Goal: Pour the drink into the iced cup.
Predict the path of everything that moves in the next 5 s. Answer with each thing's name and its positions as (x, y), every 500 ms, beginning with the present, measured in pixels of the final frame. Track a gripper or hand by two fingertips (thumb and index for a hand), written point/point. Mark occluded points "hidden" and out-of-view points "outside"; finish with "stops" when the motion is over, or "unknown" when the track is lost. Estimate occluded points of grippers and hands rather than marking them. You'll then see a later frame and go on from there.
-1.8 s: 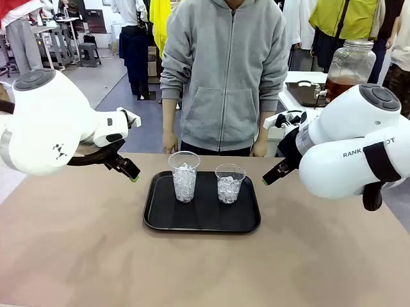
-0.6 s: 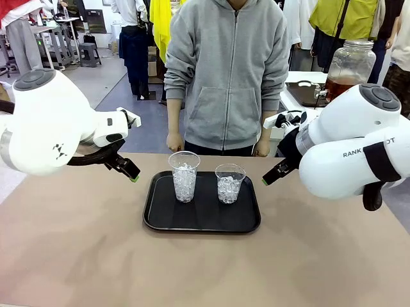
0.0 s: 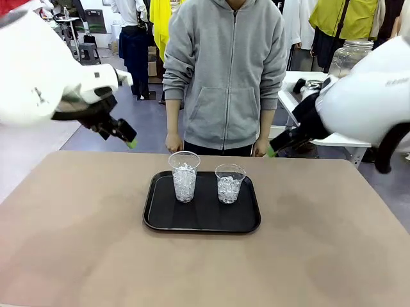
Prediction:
hand on the left: (180, 150)/(175, 153) (177, 151)/(172, 153) (172, 152)/(167, 155) (167, 153)/(162, 156) (167, 153)/(162, 157) (166, 153)/(161, 157) (167, 153)/(162, 157) (170, 153)/(164, 156) (175, 152)/(169, 155) (180, 150)/(175, 152) (184, 145)/(179, 147)
hand on the right: (253, 154)/(258, 157) (250, 153)/(254, 156) (246, 153)/(250, 157) (240, 154)/(245, 157) (239, 154)/(244, 157) (239, 154)/(244, 157) (238, 154)/(243, 157) (241, 153)/(245, 156) (259, 145)/(263, 148) (250, 116)/(251, 122) (216, 120)/(207, 133)
robot's left gripper: (133, 148)/(110, 138) (124, 124)/(102, 133) (124, 125)/(105, 138) (123, 124)/(104, 137) (111, 115)/(101, 139) (107, 117)/(104, 143) (115, 110)/(114, 137) stops
robot's right gripper: (291, 149)/(268, 155) (302, 135)/(284, 126) (300, 145)/(288, 130) (301, 142)/(288, 128) (300, 144)/(293, 120) (297, 147)/(296, 119) (291, 138)/(294, 109) stops

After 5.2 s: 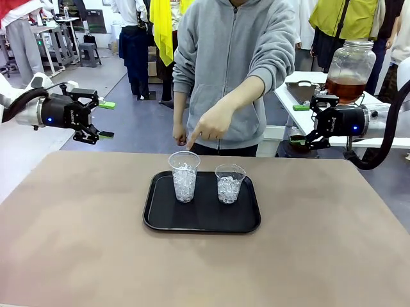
hand on the left: (184, 142)/(180, 145) (184, 146)/(180, 149) (178, 149)/(173, 152) (172, 151)/(167, 154) (167, 152)/(162, 155) stops
hand on the right: (201, 132)/(188, 149) (206, 138)/(192, 153) (203, 135)/(190, 152) (203, 135)/(189, 151) (203, 134)/(189, 151) (203, 134)/(189, 151) (203, 135)/(189, 151) (202, 136)/(188, 152) (202, 136)/(188, 152) (202, 138)/(188, 153) (204, 141)/(190, 154)
robot's left gripper: (115, 109)/(114, 135) (115, 109)/(114, 135) (115, 109)/(115, 132) (115, 126)/(121, 133) (115, 125)/(120, 133) (120, 143)/(124, 137) (142, 156)/(141, 146) (147, 167)/(150, 156) (146, 167)/(149, 156) (153, 172)/(155, 159) (157, 174)/(159, 159)

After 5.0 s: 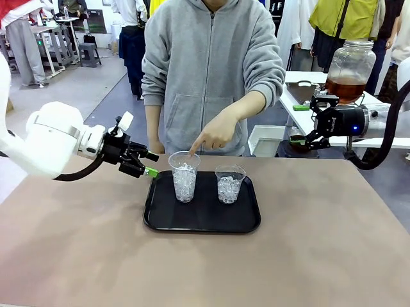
hand on the right: (204, 141)/(190, 154) (247, 130)/(249, 134) (245, 148)/(249, 152) (245, 155)/(249, 159) stops
robot's left gripper: (157, 174)/(159, 159) (161, 177)/(165, 162) (165, 180)/(169, 165) (167, 180)/(170, 165) (169, 183)/(172, 167) (172, 182)/(175, 167) (177, 183)/(180, 167) (183, 181)/(185, 165) (188, 182)/(190, 166) (191, 182)/(192, 168) (193, 180)/(194, 170)

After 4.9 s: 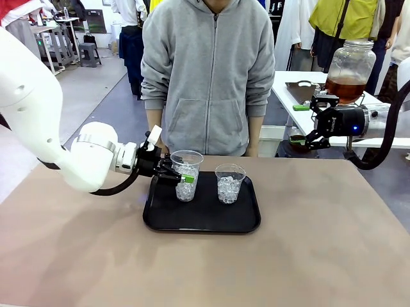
tall clear plastic cup with ice: (186, 176) (184, 144) (184, 119) stops
hand on the left: (168, 153)/(163, 159) (170, 154)/(165, 159) (175, 154)/(169, 158) (180, 152)/(175, 155) (181, 151)/(175, 154) (180, 150)/(175, 153) (181, 148)/(176, 151) (181, 146)/(177, 149) (183, 146)/(179, 149) (183, 147)/(179, 150) (179, 148)/(175, 151)
hand on the right: (245, 155)/(249, 159) (246, 155)/(251, 159) (249, 155)/(254, 159) (252, 154)/(256, 157) (242, 141)/(247, 144) (212, 92)/(214, 101) (197, 96)/(197, 106) (182, 100)/(180, 111) (179, 101)/(177, 112) stops
robot's left gripper: (193, 180)/(194, 170) (192, 160)/(193, 150) (193, 121)/(192, 112) stops

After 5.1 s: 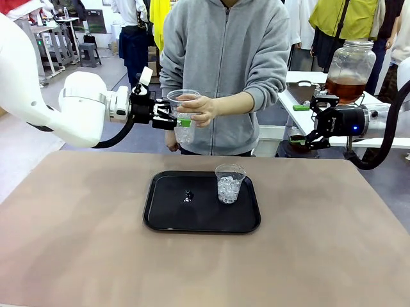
tall clear plastic cup with ice: (184, 116) (188, 119) (189, 119) (198, 119) (214, 117) (248, 113) (287, 109) (295, 109) (302, 107) (307, 107) (307, 107)
hand on the left: (179, 148)/(174, 151) (177, 148)/(172, 151) (176, 149)/(171, 152) (176, 150)/(171, 153) (177, 152)/(171, 156) (217, 144)/(212, 149) (276, 123)/(274, 129) (309, 77)/(308, 83) (322, 67)/(321, 73) (323, 77)/(322, 81) (329, 70)/(329, 75)
hand on the right: (177, 98)/(177, 109) (181, 100)/(182, 111) (182, 100)/(183, 111) (192, 100)/(194, 111) (208, 99)/(212, 111) (244, 98)/(251, 106) (285, 96)/(295, 98) (298, 95)/(308, 97) (306, 91)/(314, 93) stops
robot's left gripper: (190, 124)/(189, 112) (171, 135)/(172, 121) (139, 149)/(143, 133) (131, 149)/(135, 133) stops

